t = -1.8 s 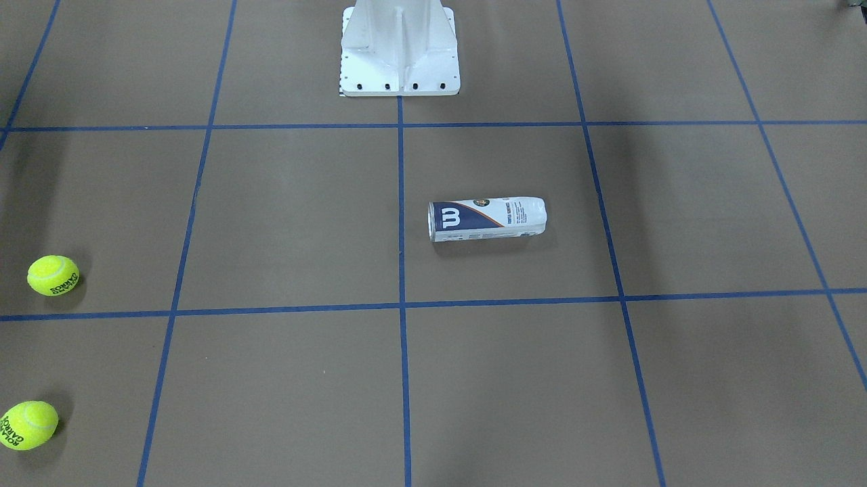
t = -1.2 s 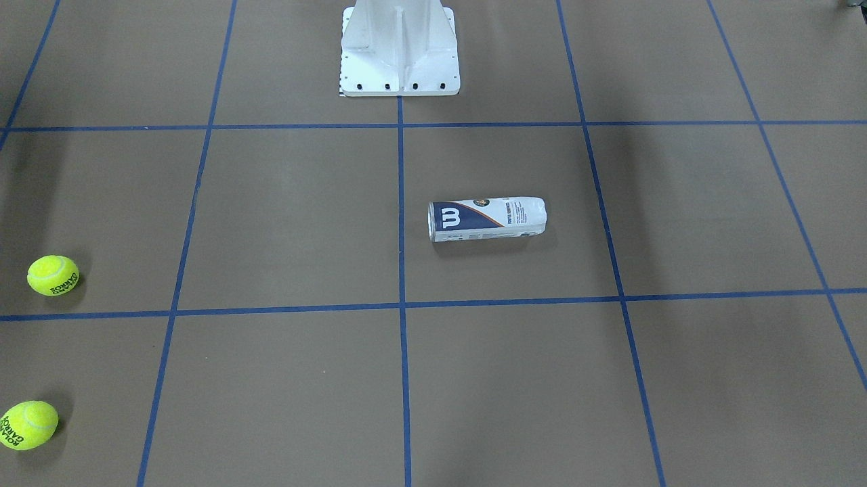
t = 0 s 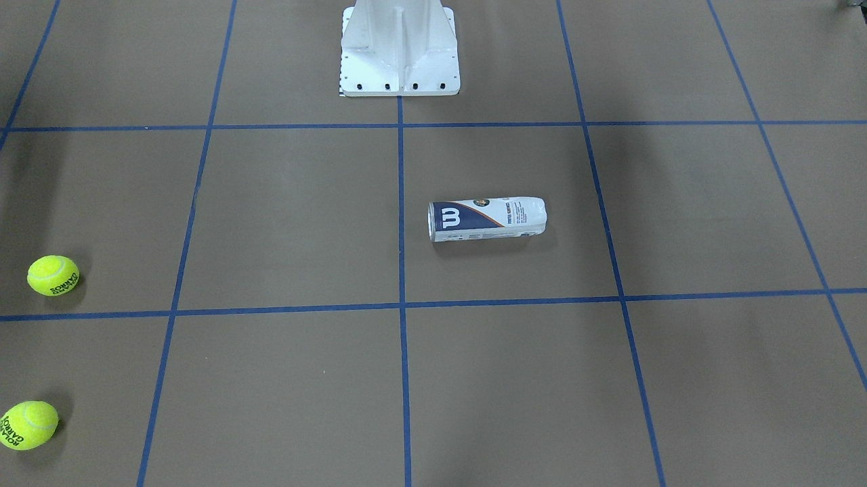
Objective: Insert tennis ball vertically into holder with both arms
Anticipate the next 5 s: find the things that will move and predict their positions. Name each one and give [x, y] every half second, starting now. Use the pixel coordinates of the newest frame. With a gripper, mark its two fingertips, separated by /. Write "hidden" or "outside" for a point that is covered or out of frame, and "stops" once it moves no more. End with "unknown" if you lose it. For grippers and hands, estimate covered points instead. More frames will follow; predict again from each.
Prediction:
robot's left gripper: outside [865, 201]/[808, 181] [755, 221]/[697, 191] [593, 211]/[551, 168] [470, 208]/[448, 164] [444, 226]/[431, 186] [441, 238]/[429, 200] [432, 237]/[423, 199] [434, 236]/[425, 200] [436, 237]/[427, 201] [434, 237]/[427, 208]

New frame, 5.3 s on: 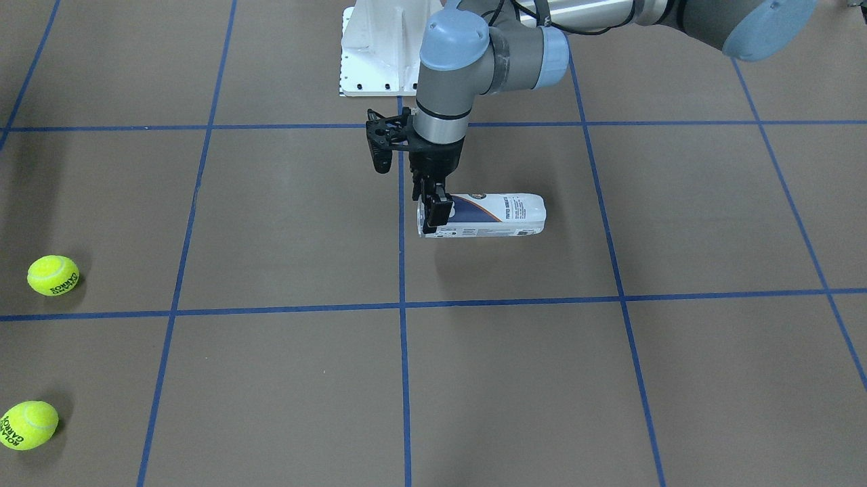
white and navy tennis ball can: [482, 215] [403, 205] [401, 224] [409, 247] [416, 266] [413, 261] stops
robot's left gripper: [427, 230]/[418, 201] [376, 212]/[348, 183] [376, 221]/[336, 187] [432, 267]/[390, 237] [433, 261]/[394, 231] [428, 255]/[390, 224] [429, 254]/[392, 224] [432, 249]/[386, 212] [428, 234]/[377, 194] [504, 224]/[443, 191] [566, 221]/[509, 203]

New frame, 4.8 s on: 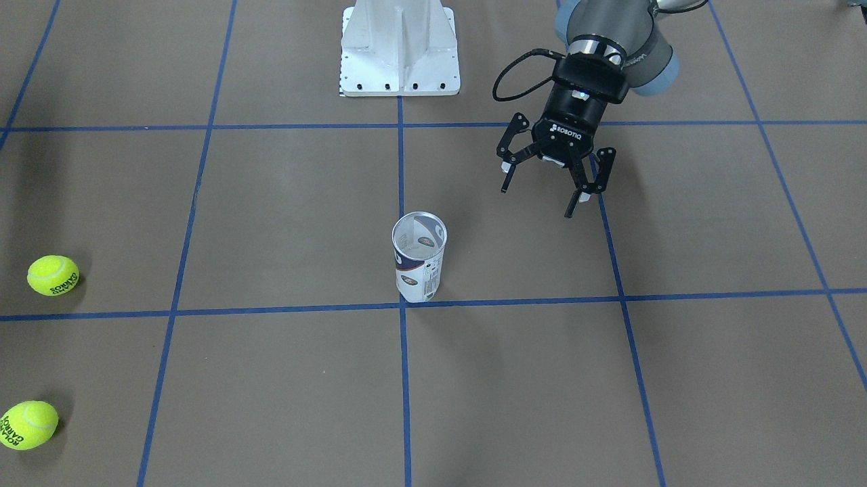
yellow tennis ball: [53, 276] [53, 276] [53, 276] [53, 276] [52, 276] [46, 275] [40, 274] [35, 274] [53, 288] [85, 296] [129, 284]
robot's left gripper: [562, 217]/[503, 193] [547, 221]/[495, 209] [532, 224]/[482, 214] [535, 225]/[484, 215] [536, 225]/[485, 215] [535, 225]/[484, 215] [534, 225]/[483, 214] [528, 220]/[478, 210] [481, 213]/[433, 202] [451, 219]/[404, 208] [444, 231]/[396, 220]
robot's right gripper: outside outside outside [51, 255]/outside [72, 265]/[16, 274] [77, 274]/[21, 283] [77, 278]/[39, 285] [51, 279]/[15, 287] [60, 299]/[25, 302] [101, 306]/[66, 306] [154, 298]/[119, 295]

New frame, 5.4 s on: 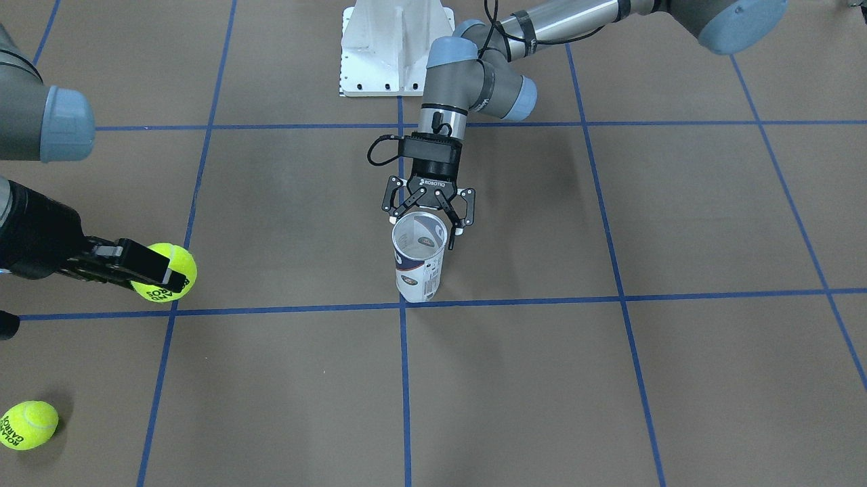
yellow tennis ball: [163, 273] [170, 268] [177, 262] [190, 258] [213, 251] [240, 242] [288, 227] [345, 211] [401, 195] [403, 207] [404, 219]
robot's left gripper: [447, 248]/[398, 239] [449, 260]/[399, 252] [447, 264]/[397, 256] [440, 268]/[391, 259] [443, 271]/[394, 263] [438, 273]/[389, 264] [436, 276]/[389, 268] [433, 280]/[390, 273] [424, 280]/[387, 274] stops
robot's right gripper: [180, 285]/[144, 284] [186, 280]/[149, 280] [195, 273]/[158, 274] [206, 270]/[169, 271] [237, 260]/[199, 261] [261, 252]/[222, 253] [293, 235]/[253, 237] [371, 205]/[329, 208] [423, 202]/[380, 206] [422, 228]/[380, 229] [425, 242]/[384, 241]

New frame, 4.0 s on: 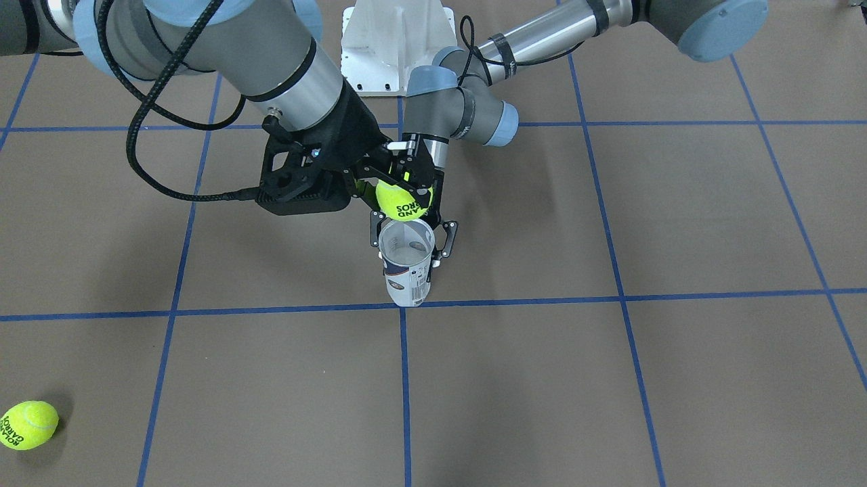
yellow tennis ball: [402, 195] [403, 207] [404, 219] [405, 231] [404, 236] [405, 254] [406, 266] [407, 270] [408, 280] stops
robot's right gripper: [423, 203]/[380, 206] [422, 229]/[380, 230] [426, 241]/[384, 241] [427, 240]/[386, 240] [424, 242]/[381, 242] [423, 245]/[362, 244] [273, 319]/[208, 323] [62, 376]/outside [24, 393]/outside [40, 400]/outside [51, 408]/outside

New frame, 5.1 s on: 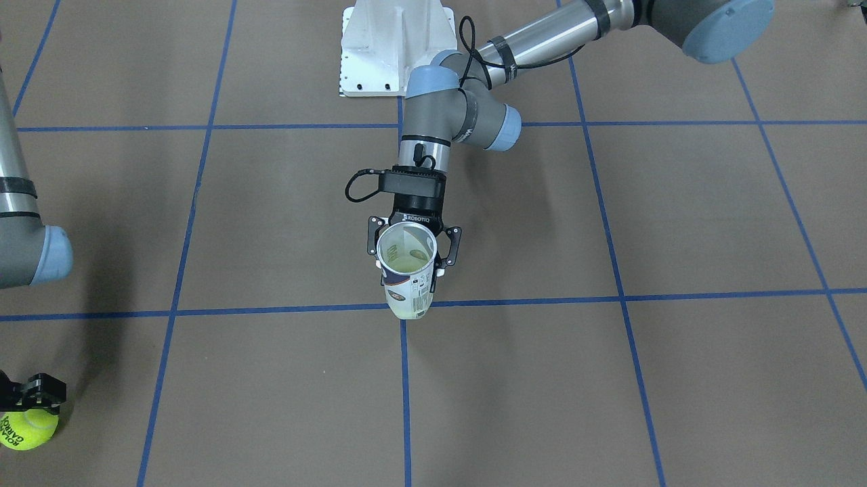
yellow tennis ball: [28, 425] [62, 424] [96, 424] [181, 385] [316, 309] [410, 255] [410, 248] [410, 240] [410, 237] [410, 250] [410, 263]
robot's right gripper: [53, 408]/outside [53, 415]/[0, 428] [75, 428]/[26, 440] [232, 361]/[186, 366] [407, 263]/[361, 268] [433, 248]/[389, 252] [423, 235]/[379, 239] [427, 224]/[384, 229] [432, 228]/[390, 231] [430, 229]/[388, 233] [438, 224]/[377, 229]

